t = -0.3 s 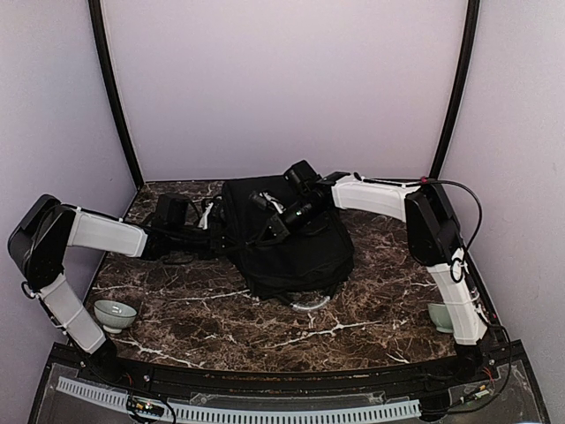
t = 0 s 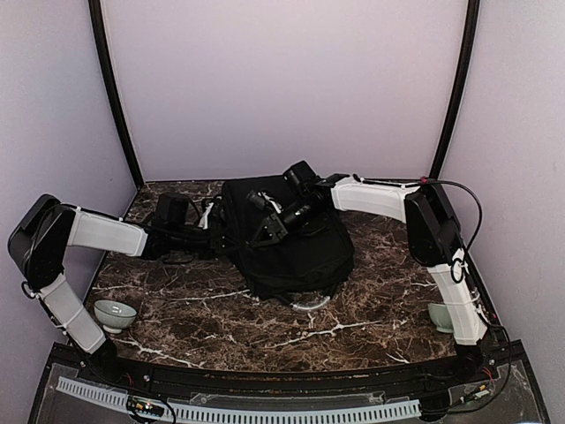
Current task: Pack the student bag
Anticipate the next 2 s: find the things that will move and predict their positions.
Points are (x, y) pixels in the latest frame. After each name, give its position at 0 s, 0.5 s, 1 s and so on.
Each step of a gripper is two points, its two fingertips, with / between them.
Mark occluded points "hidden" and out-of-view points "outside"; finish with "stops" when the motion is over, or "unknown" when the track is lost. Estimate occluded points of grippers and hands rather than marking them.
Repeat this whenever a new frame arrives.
silver zipper pull: (246, 245) (246, 245) (251, 244) (303, 235) (331, 230)
robot's right gripper: (252, 246)/(256, 245) (249, 242)/(253, 243) (254, 242)/(254, 242) (297, 234)/(298, 234) (335, 227)/(337, 228)

